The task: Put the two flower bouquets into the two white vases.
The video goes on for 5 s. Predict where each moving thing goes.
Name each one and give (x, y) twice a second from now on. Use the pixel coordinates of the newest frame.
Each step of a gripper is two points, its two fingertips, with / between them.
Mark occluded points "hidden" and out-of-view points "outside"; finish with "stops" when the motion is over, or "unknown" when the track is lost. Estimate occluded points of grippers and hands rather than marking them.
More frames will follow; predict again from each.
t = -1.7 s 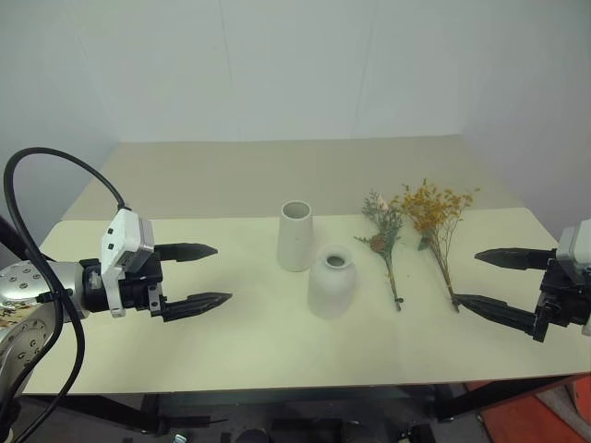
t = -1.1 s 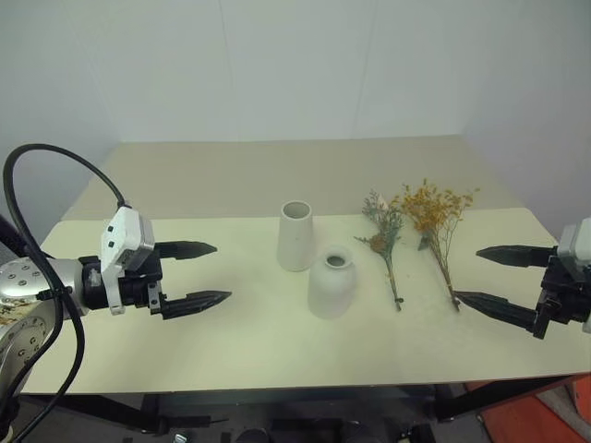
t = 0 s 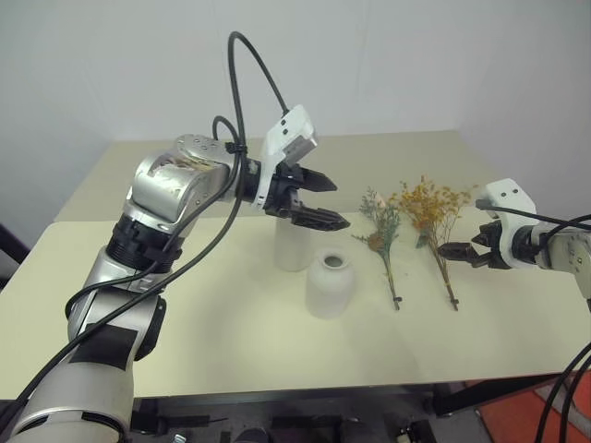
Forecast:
yellow flower bouquet: (436, 231) (428, 229) (419, 227) (432, 133) (388, 58) (324, 64) (305, 76) (313, 68) (312, 54) (289, 75) (276, 118)
green bouquet with pine cone: (384, 240) (382, 240) (380, 239) (375, 237) (372, 236) stops
left gripper: (338, 188)/(350, 224) (338, 197)/(350, 233) (337, 206)/(349, 243) (289, 201)/(303, 235) (252, 189)/(272, 220) (253, 183)/(274, 213) (255, 186)/(276, 216) (256, 190)/(279, 220) (259, 195)/(281, 225) (253, 196)/(277, 223) (249, 196)/(274, 221)
right gripper: (471, 240)/(437, 250) (454, 250)/(436, 257) (438, 259)/(435, 265) (419, 189)/(415, 194) (360, 131)/(355, 134) (302, 141)/(298, 143) (285, 159)/(280, 161) (291, 148)/(287, 150) (287, 126)/(282, 127) (271, 154)/(267, 156) (275, 174)/(259, 185)

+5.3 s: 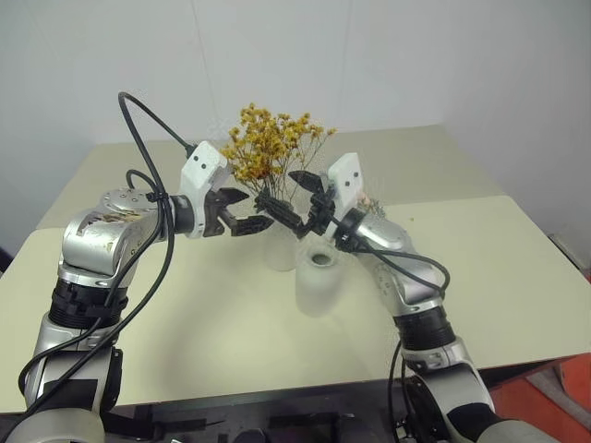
yellow flower bouquet: (274, 164) (281, 162) (279, 167) (291, 177) (297, 174) (299, 168) stops
green bouquet with pine cone: (370, 236) (370, 236) (370, 236) (376, 237) (376, 237) (376, 237) (376, 237) (376, 237) (376, 237) (374, 237) (375, 222)
left gripper: (250, 196)/(274, 221) (264, 193)/(285, 223) (272, 194)/(298, 231) (291, 198)/(315, 243) (290, 182)/(311, 228) (284, 161)/(301, 207) (259, 119)/(281, 166) (253, 96)/(272, 150) (305, 212)/(310, 267) (306, 214)/(315, 263) (303, 214)/(314, 263)
right gripper: (288, 174)/(256, 197) (346, 161)/(319, 180) (383, 204)/(354, 219) (392, 231)/(368, 246) (391, 246)/(363, 263) (387, 256)/(356, 274) (388, 257)/(357, 276) (387, 258)/(356, 277) (387, 258)/(356, 276) (375, 269)/(371, 274) (379, 250)/(375, 256)

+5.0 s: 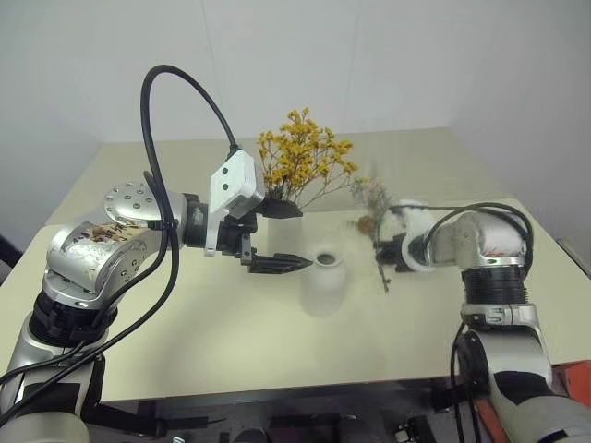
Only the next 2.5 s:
green bouquet with pine cone: (375, 222) (375, 174) (355, 148) (334, 121) (333, 165) (331, 216)
left gripper: (303, 214)/(314, 263) (299, 215)/(308, 262) (294, 217)/(304, 263) (290, 219)/(299, 263) stops
right gripper: (379, 250)/(375, 256) (368, 226)/(364, 231) (346, 219)/(341, 224) (323, 213)/(318, 217) (337, 218)/(324, 235) (353, 223)/(332, 257)

